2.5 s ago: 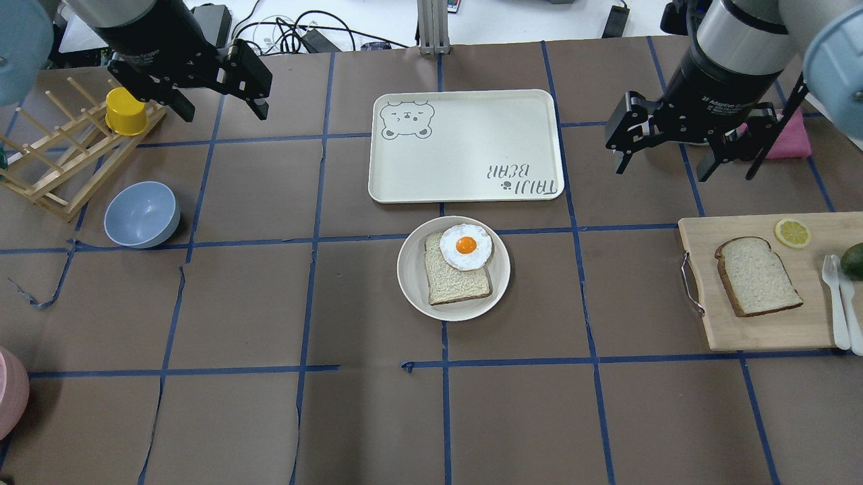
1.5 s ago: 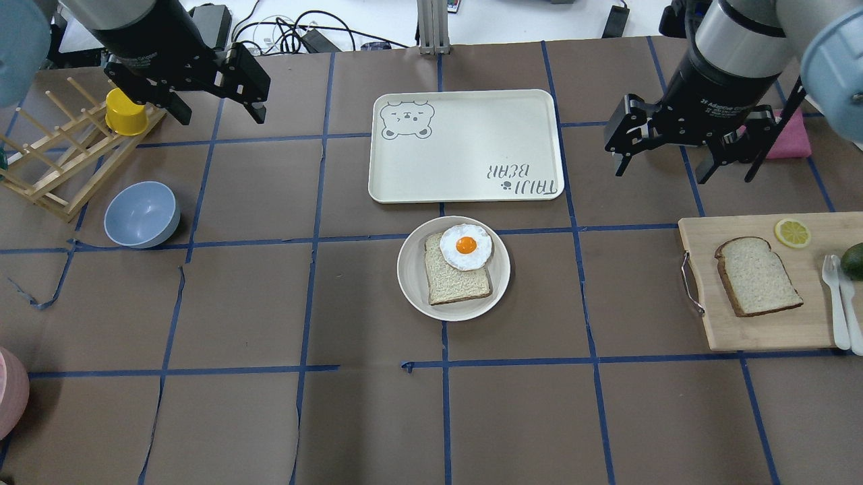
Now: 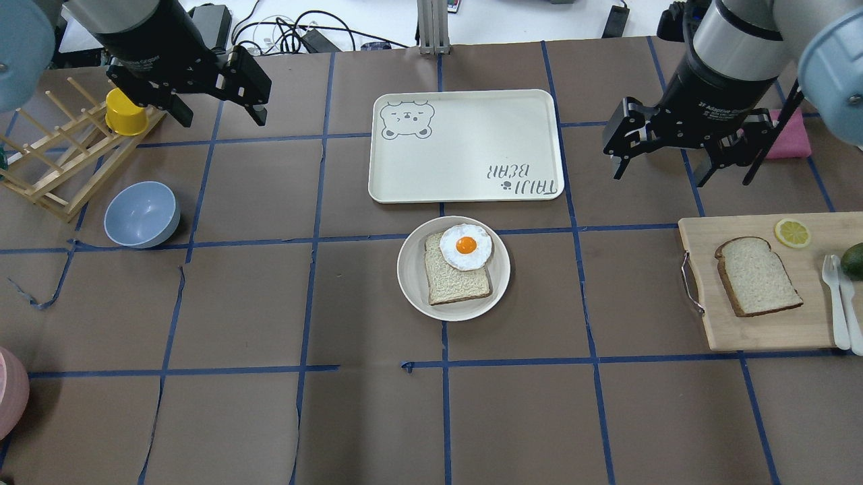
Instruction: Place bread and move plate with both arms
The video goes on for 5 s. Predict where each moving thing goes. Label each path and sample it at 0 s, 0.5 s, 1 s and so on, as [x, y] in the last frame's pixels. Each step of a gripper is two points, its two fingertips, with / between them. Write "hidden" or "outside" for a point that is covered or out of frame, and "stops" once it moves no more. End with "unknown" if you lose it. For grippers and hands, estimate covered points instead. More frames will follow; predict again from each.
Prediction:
robot's right gripper: [618, 173]/[693, 181] [621, 176]/[695, 183] [625, 175]/[699, 183] [664, 176]/[737, 186] [704, 199]/[769, 212] [716, 224]/[762, 232] [714, 232]/[757, 238] [712, 240]/[746, 245] [710, 248]/[740, 252] [721, 252]/[733, 254] [732, 253]/[734, 253]

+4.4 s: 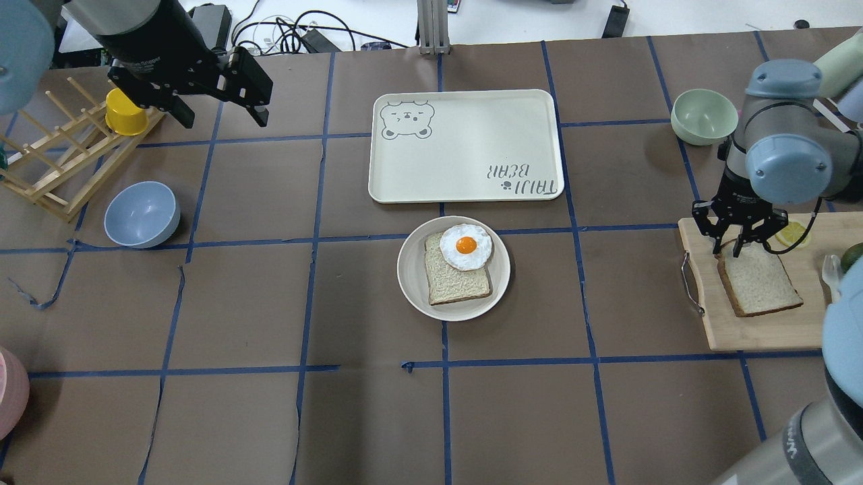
brown-crusted bread slice: [758, 276] [768, 279] [762, 273] [757, 252] [695, 235] [592, 240] [521, 242] [485, 245] [466, 248] stops
robot's right gripper: [716, 250]/[735, 253] [731, 253]/[733, 254] [733, 247]/[735, 247] [742, 221]/[743, 222] [682, 200]/[684, 200] [578, 204]/[580, 205] [507, 207]/[508, 208] [471, 209]/[473, 209] [455, 215]/[456, 215] [443, 203]/[463, 217] [439, 179]/[483, 202]

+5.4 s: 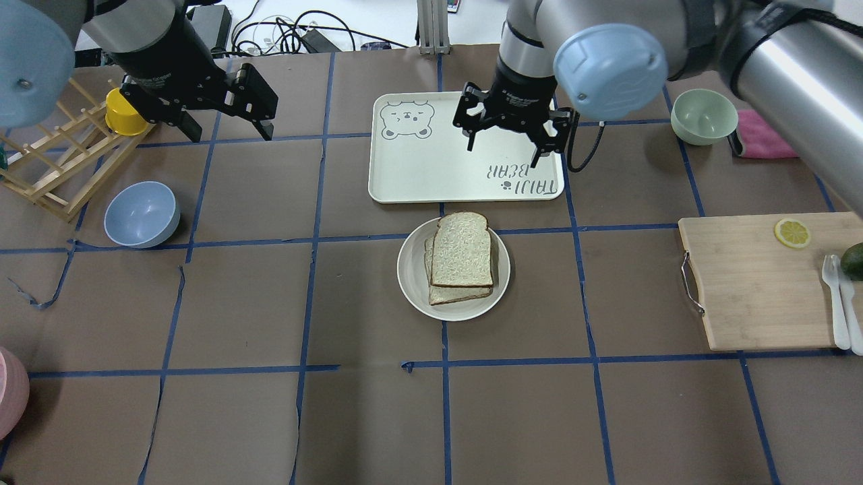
brown-crusted bread slice: [461, 251] [461, 251] [461, 251] [461, 251] [461, 251] [464, 254] [462, 246] [455, 220] [456, 168] [464, 134] [475, 136]
round white plate: [453, 268] [453, 268] [453, 268] [453, 268] [453, 268] [456, 271] [452, 261] [445, 234] [446, 183] [454, 148] [467, 149]
pale bread slice: [457, 268] [457, 268] [457, 268] [457, 268] [457, 268] [460, 270] [456, 260] [449, 232] [450, 182] [458, 148] [470, 149]
robot's left gripper: [203, 137]/[268, 134] [282, 181]/[339, 171] [344, 237]/[393, 228] [365, 260]/[411, 253] [377, 277]/[414, 272] [394, 285]/[413, 282] [405, 275]/[407, 274] [391, 247]/[393, 247] [394, 199]/[396, 198] [402, 152]/[404, 151] [419, 165]/[421, 164]
robot's right gripper: [473, 149]/[530, 165] [544, 144]/[608, 146] [568, 151]/[634, 153] [590, 146]/[659, 145] [612, 135]/[682, 133] [614, 134]/[686, 132] [615, 134]/[687, 132] [621, 136]/[694, 133] stops

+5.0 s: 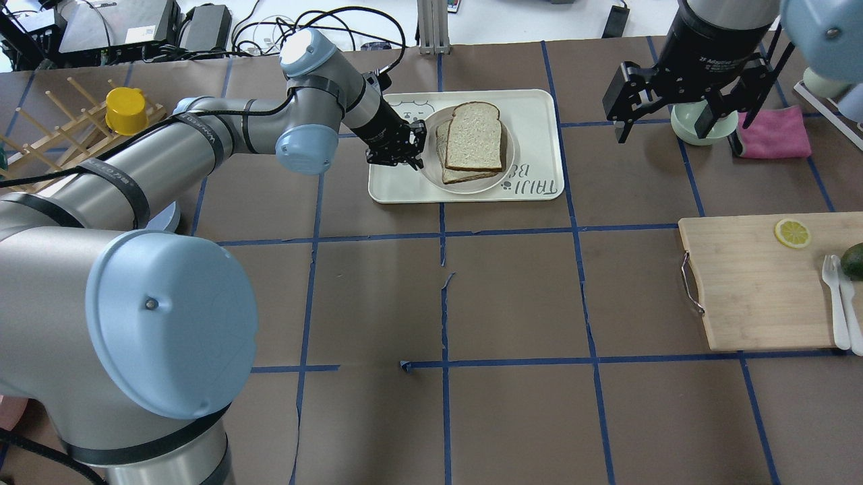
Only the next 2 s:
robot's left gripper: [418, 164]/[420, 163] [421, 166]/[425, 163] [379, 132]/[413, 120] [297, 90]/[348, 87] [172, 106]/[234, 108]

